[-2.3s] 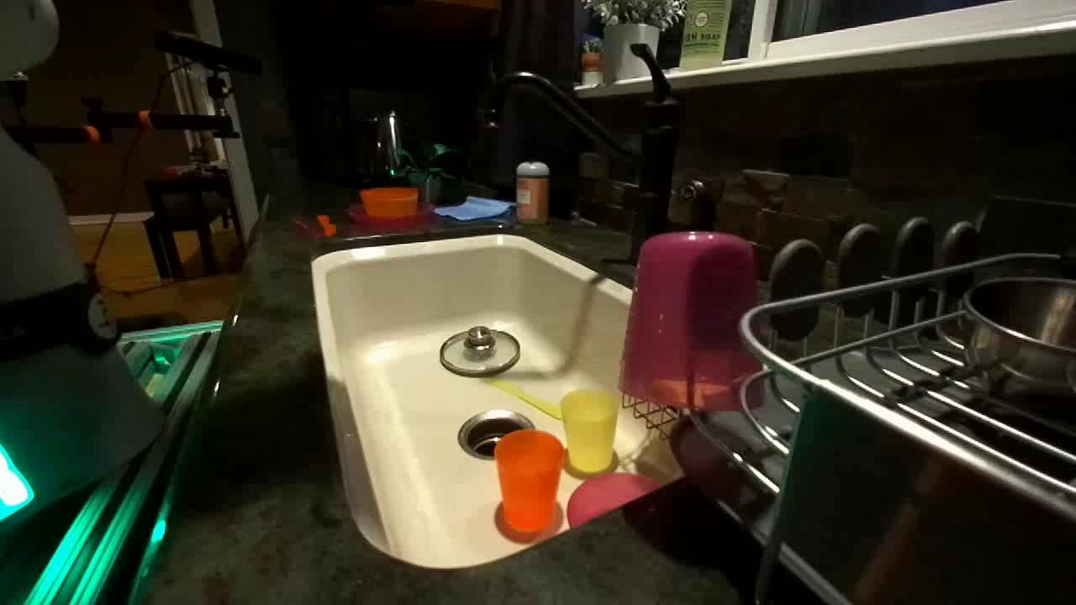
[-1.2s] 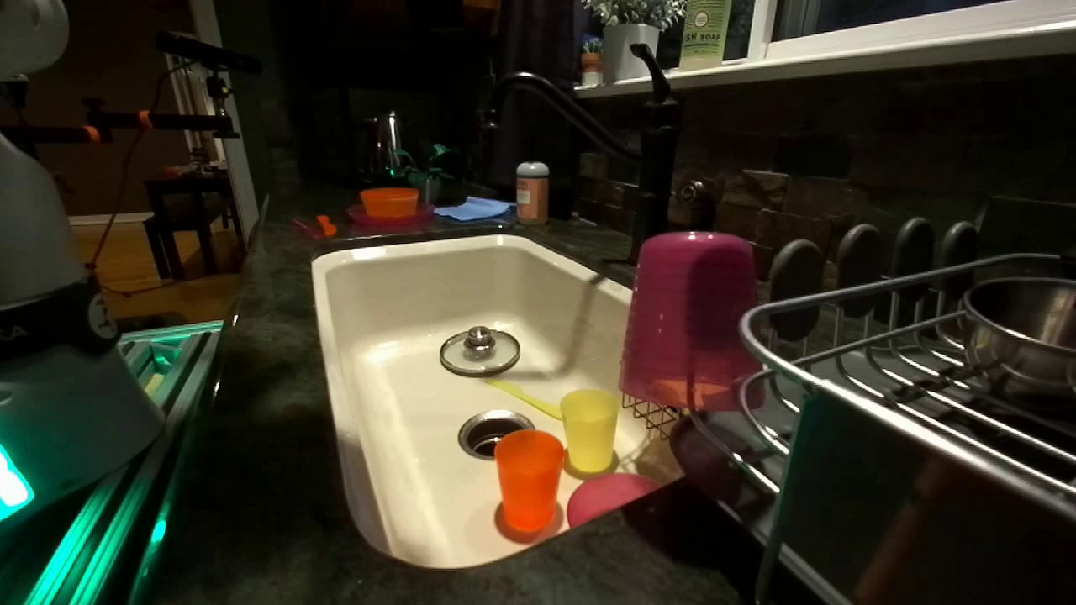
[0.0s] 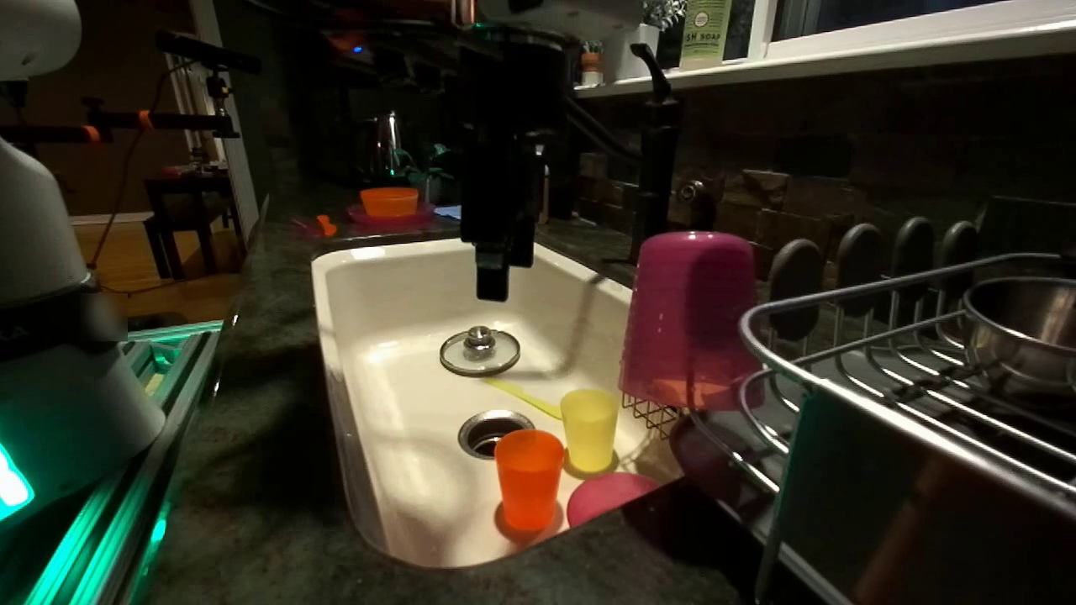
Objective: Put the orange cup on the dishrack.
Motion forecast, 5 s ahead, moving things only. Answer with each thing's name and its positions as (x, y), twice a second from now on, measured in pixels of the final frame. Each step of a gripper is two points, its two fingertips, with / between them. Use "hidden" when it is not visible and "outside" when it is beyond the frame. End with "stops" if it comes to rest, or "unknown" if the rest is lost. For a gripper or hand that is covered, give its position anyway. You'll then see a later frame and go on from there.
gripper: (495, 300)/(519, 269) (497, 381)/(522, 341) (507, 382)/(530, 341) (541, 416)/(560, 365) (536, 459)/(553, 403) (553, 479)/(563, 422) (558, 498)/(568, 439) (553, 506)/(566, 446) (541, 505)/(558, 445) (535, 507)/(552, 447) (522, 498)/(539, 439)

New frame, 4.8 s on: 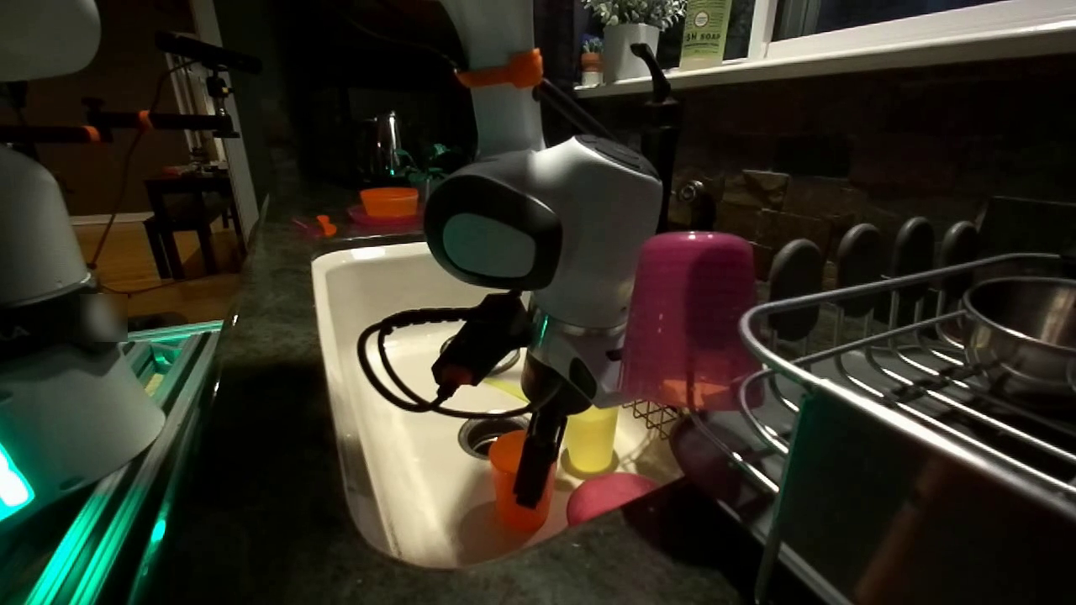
orange cup: (523, 482) (523, 482) (523, 482) (523, 482) (515, 477) (502, 468) (497, 467) (496, 467) (496, 467) (495, 467) (486, 466)
gripper: (527, 502)/(545, 442) (521, 497)/(538, 438) (537, 501)/(554, 441) (534, 510)/(549, 448) (529, 512)/(541, 456) (529, 495)/(534, 471) (523, 495)/(530, 465) (506, 500)/(519, 439) (501, 507)/(513, 444) (502, 505)/(513, 443) (490, 506)/(501, 451)

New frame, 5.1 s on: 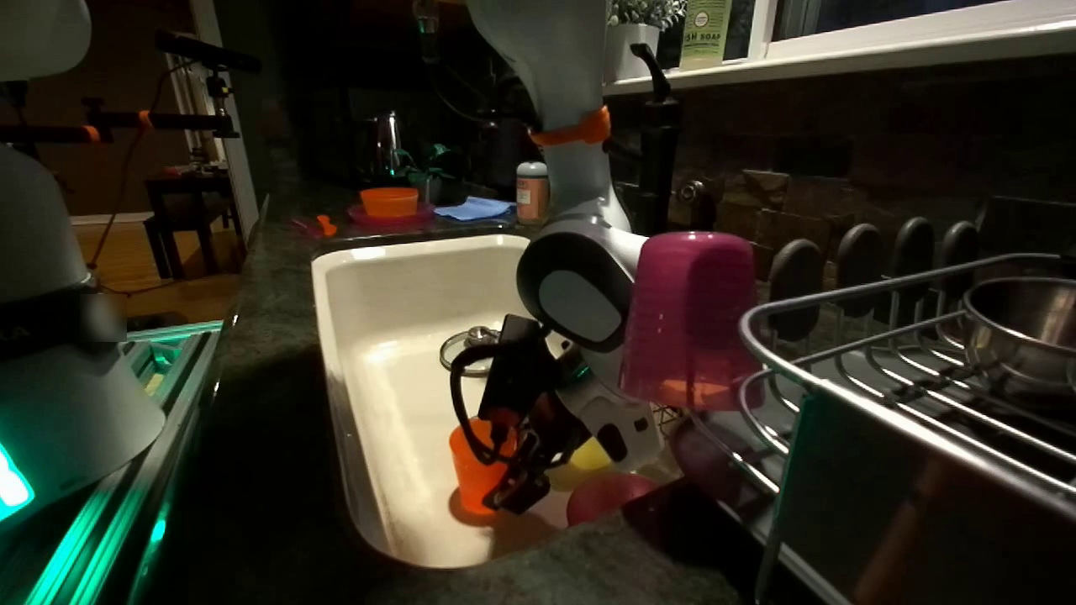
orange cup: (484, 465) (483, 462) (489, 442) (498, 391) (514, 354) (544, 332) (572, 310) (600, 287) (641, 236) (684, 191) (721, 155)
gripper: (489, 505)/(499, 454) (489, 503)/(498, 459) (497, 487)/(506, 446) (508, 431)/(518, 397) (519, 384)/(528, 358) (577, 354)/(579, 336) (627, 314)/(624, 305) (636, 290)/(631, 284) (691, 223)/(674, 241) (731, 162)/(709, 197) (763, 99)/(745, 147)

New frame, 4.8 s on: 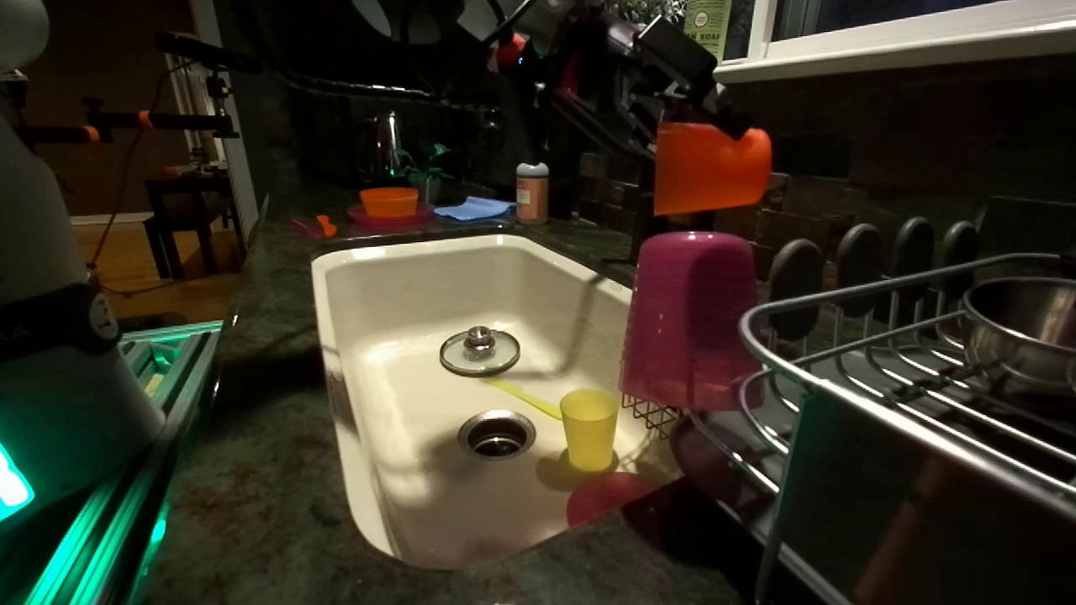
orange cup: (710, 168) (737, 135) (765, 102) (758, 67) (746, 57) (751, 41) (766, 8) (785, 18) (825, 35) (857, 49) (874, 71)
gripper: (750, 131)/(729, 171) (780, 58)/(762, 118) (807, 35)/(786, 102) outside/(784, 63) outside/(775, 53) outside/(783, 41) outside outside/(826, 9) outside/(854, 27) outside/(885, 33) outside/(901, 55)

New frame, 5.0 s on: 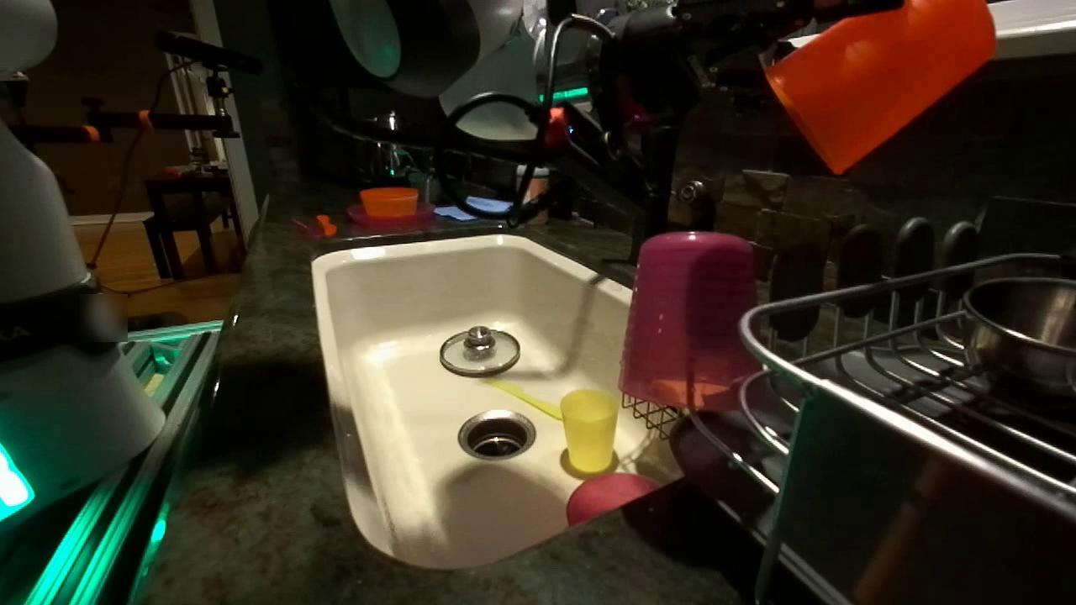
orange cup: (874, 71) (884, 91) (897, 98) (911, 106) (924, 117) (933, 127) (938, 137) (942, 148) (939, 164) (924, 176) (902, 185)
gripper: outside/(901, 55) (918, 11)/(907, 76) (928, 23)/(916, 89) (956, 12)/(942, 82) (964, 28)/(949, 96) (973, 50)/(956, 113) (975, 64)/(957, 124) (979, 70)/(961, 130) (975, 84)/(959, 143) (952, 104)/(938, 156) (925, 119)/(914, 163)

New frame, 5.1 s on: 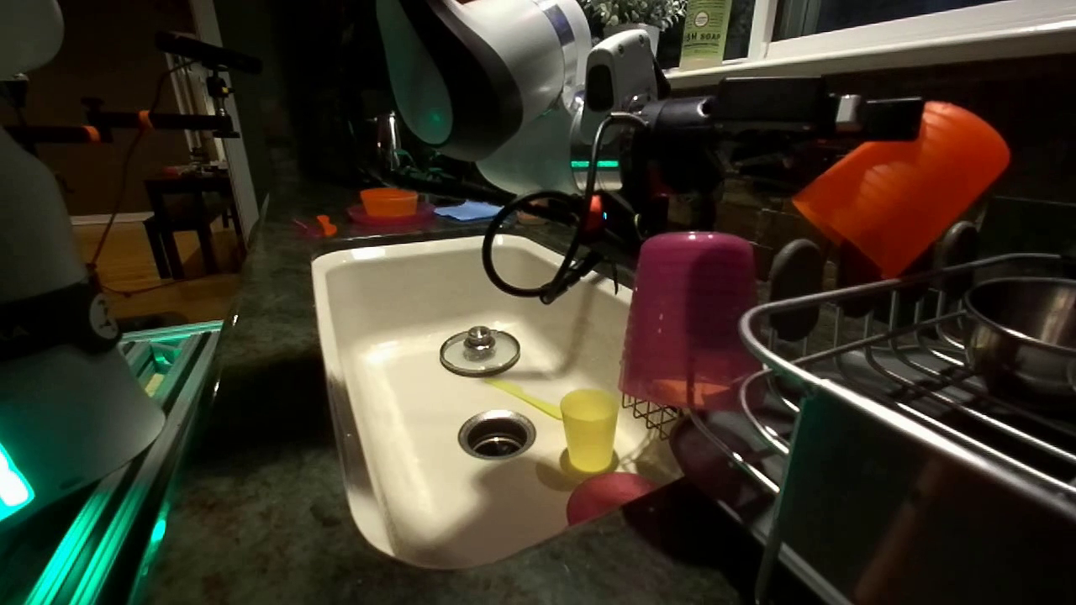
orange cup: (899, 187) (841, 284) stops
gripper: (924, 121)/(912, 165) (898, 120)/(888, 178) (885, 108)/(883, 164) (868, 64)/(885, 132) (872, 19)/(879, 83) outside outside outside outside outside/(764, 31) outside/(748, 36)

